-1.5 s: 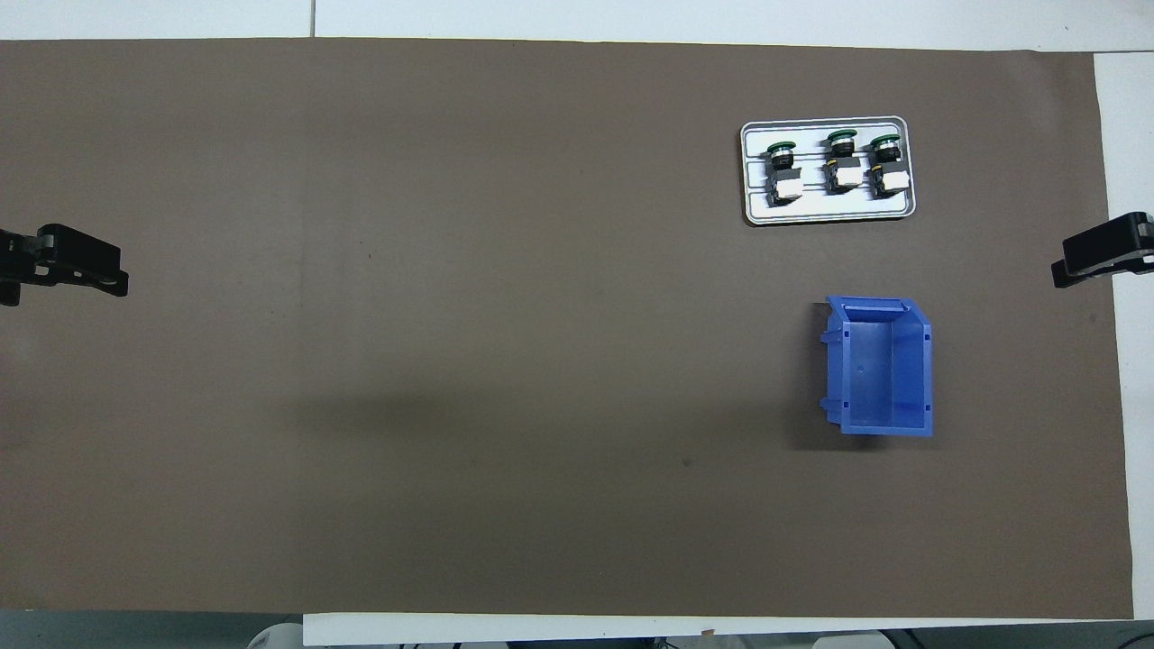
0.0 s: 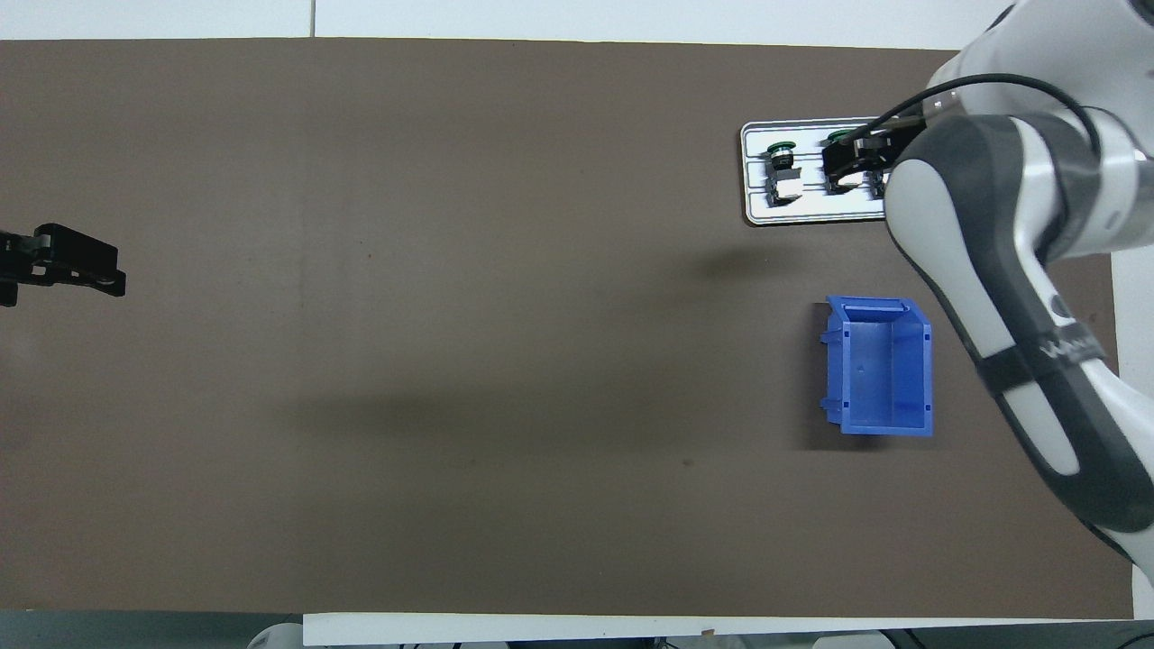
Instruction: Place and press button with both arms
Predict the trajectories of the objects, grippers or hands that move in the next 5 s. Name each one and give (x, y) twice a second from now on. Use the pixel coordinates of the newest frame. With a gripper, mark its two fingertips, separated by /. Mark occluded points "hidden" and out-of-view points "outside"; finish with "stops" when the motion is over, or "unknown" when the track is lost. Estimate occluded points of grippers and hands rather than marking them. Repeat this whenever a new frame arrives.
green push button: (784, 173) (784, 173) (784, 173) (777, 169) (770, 164) hidden hidden hidden hidden (528, 328) (528, 328)
robot's left gripper: (112, 284)/(10, 294) (112, 284)/(10, 294) (114, 286)/(12, 296) (114, 286)/(12, 296) (115, 287)/(13, 297) (116, 291)/(15, 301) (116, 292)/(15, 302) (116, 294)/(15, 304) (119, 294)/(18, 310) (191, 292)/(100, 337) (336, 280)/(280, 346)
robot's right gripper: (906, 166)/(830, 175) (840, 165)/(778, 172) (813, 183)/(761, 189) (801, 188)/(774, 192) (713, 236)/(683, 230) (572, 326)/(547, 308) (515, 340)/(510, 312) (515, 345)/(512, 311) (604, 278)/(589, 202) (868, 264)/(797, 201) outside/(1050, 270)

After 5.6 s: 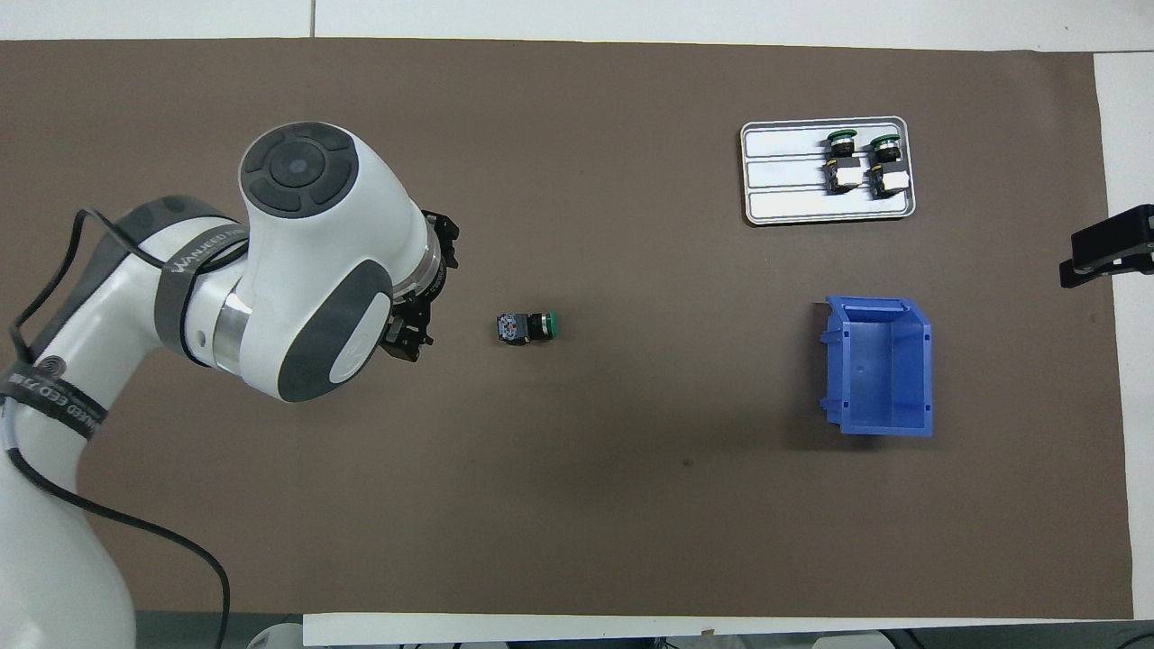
green push button: (528, 328) (528, 328) (528, 328) (528, 328) (528, 328) (528, 328) hidden (505, 269) (515, 265) stops
robot's left gripper: (446, 264)/(423, 334) (510, 280)/(501, 346) (529, 284)/(526, 347) (539, 286)/(538, 344) (536, 290)/(536, 346) (538, 302)/(538, 333) (539, 301)/(539, 323) (513, 251)/(515, 275) (523, 247)/(525, 272) (516, 230)/(519, 254) (516, 230)/(519, 254)

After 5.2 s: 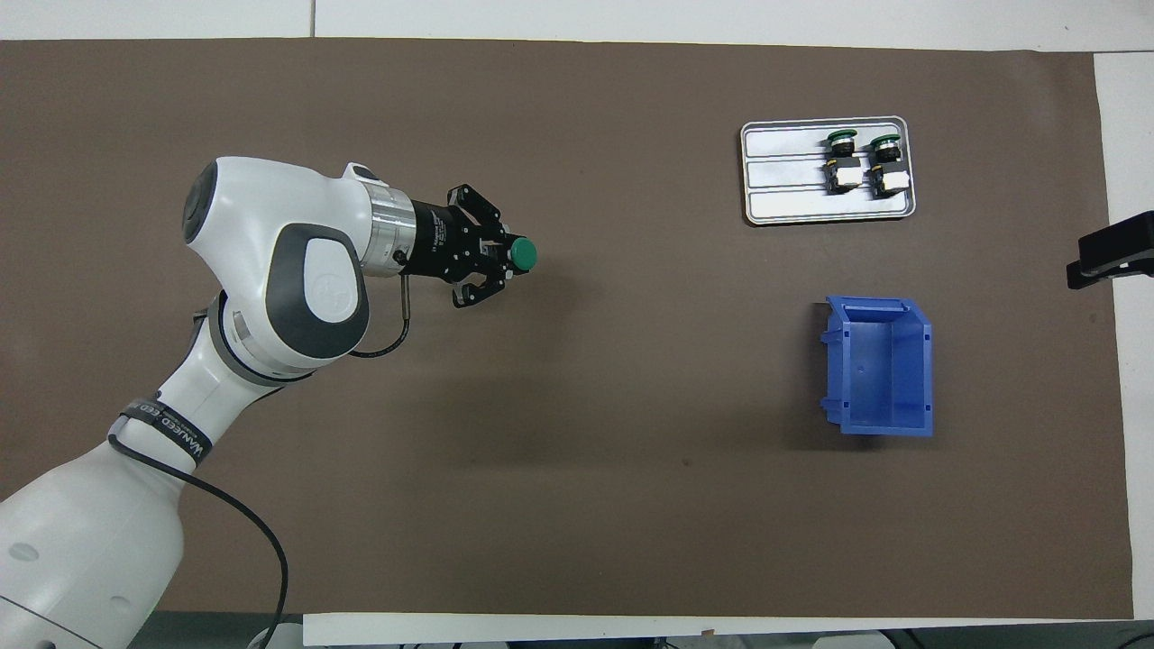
green push button: (510, 258) (502, 263) (508, 273) (521, 285) (520, 288) (525, 288) (532, 296) (537, 302) stops
robot's left gripper: (518, 240)/(520, 264) (498, 243)/(502, 267) (511, 255)/(516, 278) (527, 267)/(530, 290) (519, 269)/(523, 292) (525, 268)/(531, 291) (533, 276)/(538, 299) (537, 284)/(542, 307) stops

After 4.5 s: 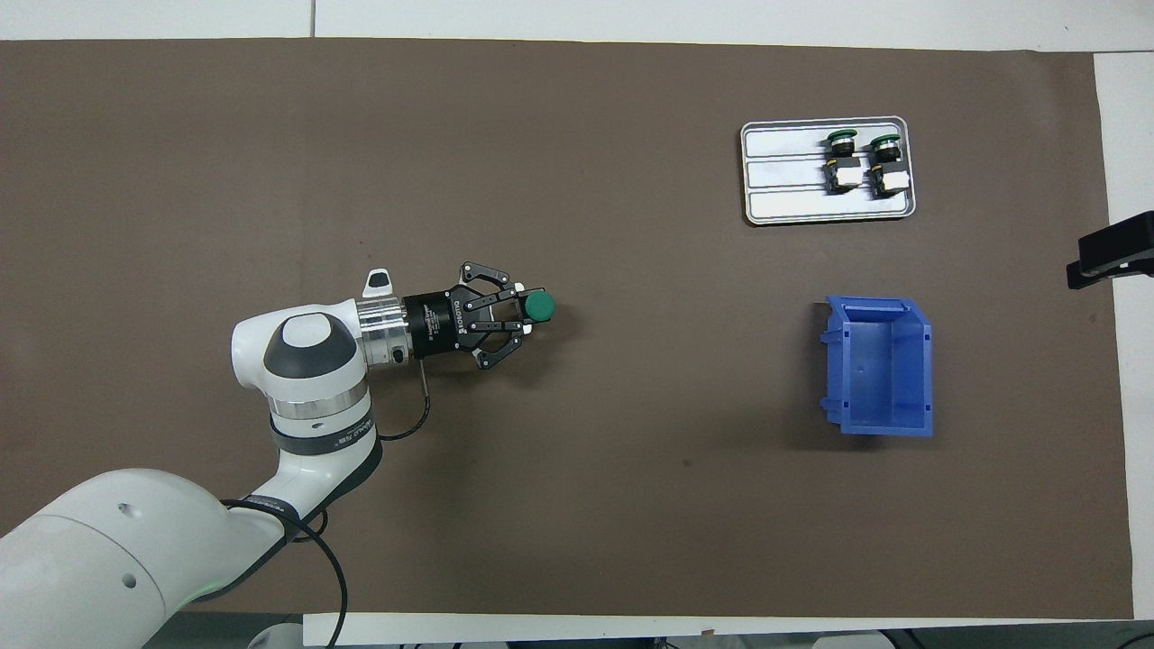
robot's left gripper: (539, 289)/(544, 311) (539, 288)/(543, 311) (538, 288)/(543, 310) (520, 267)/(534, 329) (513, 259)/(528, 323) (505, 250)/(523, 316) (485, 254)/(498, 324) (447, 249)/(452, 323) (437, 258)/(417, 329) (425, 259)/(381, 318) (456, 269)/(397, 313)

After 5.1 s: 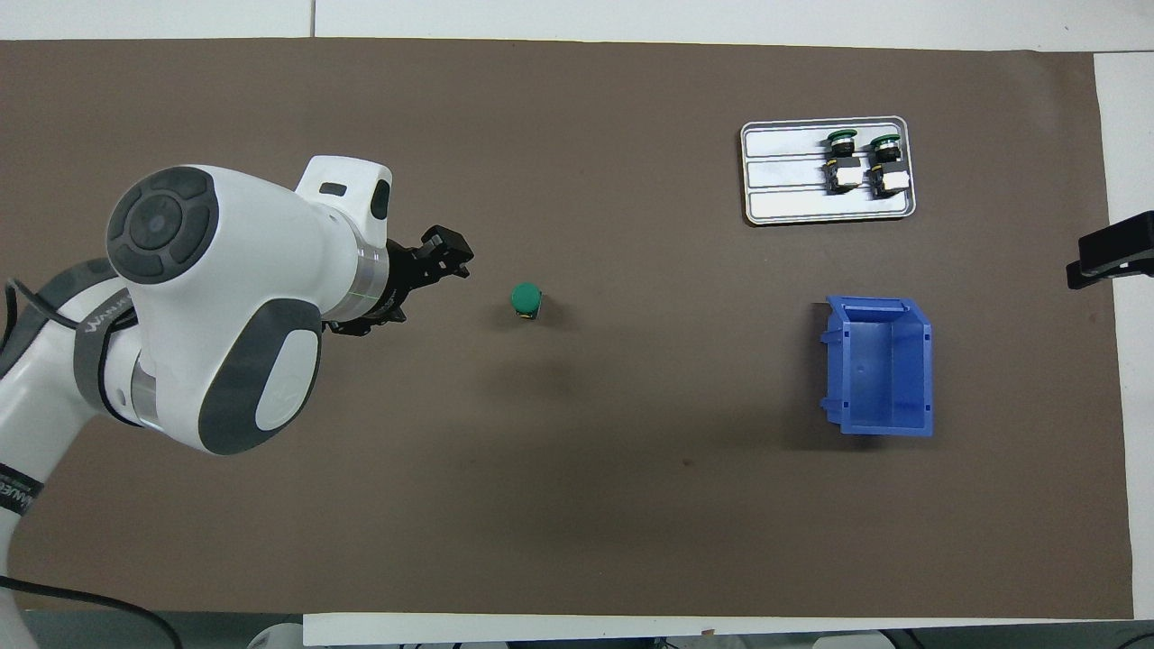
robot's left gripper: (458, 267)/(400, 309) (490, 268)/(446, 288) (514, 285)/(502, 289) (522, 284)/(513, 286) (519, 284)/(519, 284) (520, 284)/(519, 284) (521, 285)/(520, 285) (513, 264)/(484, 275) (429, 243)/(359, 265) (263, 259)/(183, 270) (182, 293)/(94, 304)
robot's right gripper: outside/(1077, 277) outside/(1077, 277) outside/(1077, 277) outside/(1077, 277) outside/(1077, 277) outside/(1077, 277) outside/(1077, 277) outside/(1077, 277) outside/(1078, 277) (1071, 255)/(968, 258) (688, 263)/(596, 247)

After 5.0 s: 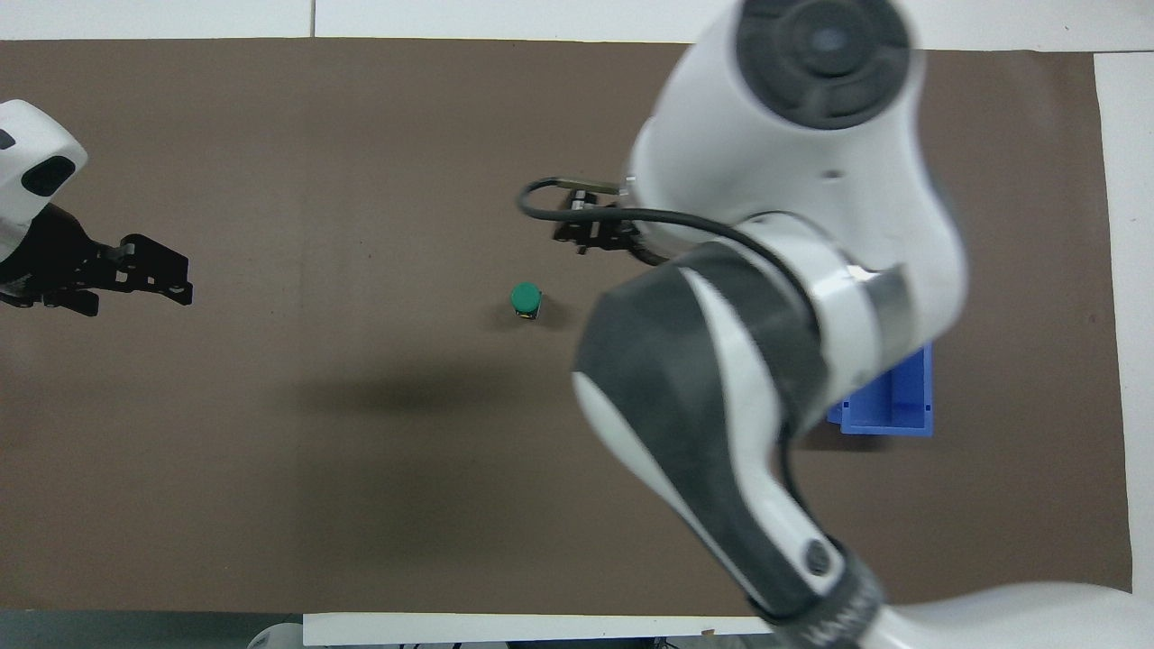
green push button: (525, 301) hidden hidden hidden hidden hidden (821, 324) (896, 357) (886, 354) (878, 378) (875, 397)
robot's left gripper: (179, 295)/(90, 306) (136, 306)/(42, 321) (115, 300)/(18, 315) (102, 302)/outside (102, 302)/outside (106, 302)/(6, 313) (106, 302)/(5, 313) (114, 302)/(13, 312) stops
robot's right gripper: (662, 264)/(572, 247) (539, 290)/(468, 274) (555, 312)/(491, 296) (556, 314)/(503, 300) (556, 299)/(532, 293) (698, 250)/(672, 249) (862, 324)/(835, 327) (918, 356)/(893, 360) (905, 353)/(881, 357) (920, 346)/(867, 354) (959, 325)/(888, 337)

